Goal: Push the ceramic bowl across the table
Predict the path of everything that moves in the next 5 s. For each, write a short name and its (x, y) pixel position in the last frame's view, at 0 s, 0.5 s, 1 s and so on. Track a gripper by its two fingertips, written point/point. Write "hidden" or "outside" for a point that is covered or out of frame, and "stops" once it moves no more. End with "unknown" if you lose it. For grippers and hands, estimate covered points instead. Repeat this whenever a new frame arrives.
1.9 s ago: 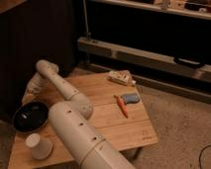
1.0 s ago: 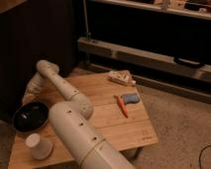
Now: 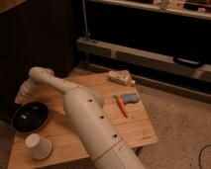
black ceramic bowl: (31, 117) (31, 117) (31, 117) (31, 117) (31, 117) (32, 118) (33, 119) (36, 120) (41, 121) (47, 122) (51, 122)
robot's right gripper: (16, 101)/(16, 100) (20, 101)/(20, 100) (16, 101)/(16, 100) (14, 104)/(14, 102) (12, 106)/(12, 105) (13, 109)/(13, 108) (13, 110)/(13, 109) (15, 112)/(15, 111) (20, 114)/(20, 113) (24, 117)/(24, 116) (26, 120)/(26, 118)

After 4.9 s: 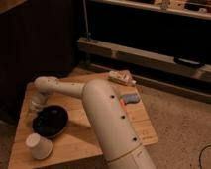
black ceramic bowl: (50, 122) (54, 122) (58, 121) (61, 121) (67, 120) (73, 120) (79, 120) (84, 119) (88, 118) (92, 118) (94, 117)
robot's right gripper: (26, 119)/(26, 118) (29, 121)/(29, 120) (34, 121)/(34, 120) (38, 121)/(38, 120) (42, 124)/(42, 123) (48, 125)/(48, 124) (54, 124)/(54, 123) (59, 126)/(60, 125) (65, 125)/(66, 124) (68, 126)/(68, 125) (70, 126)/(70, 125)

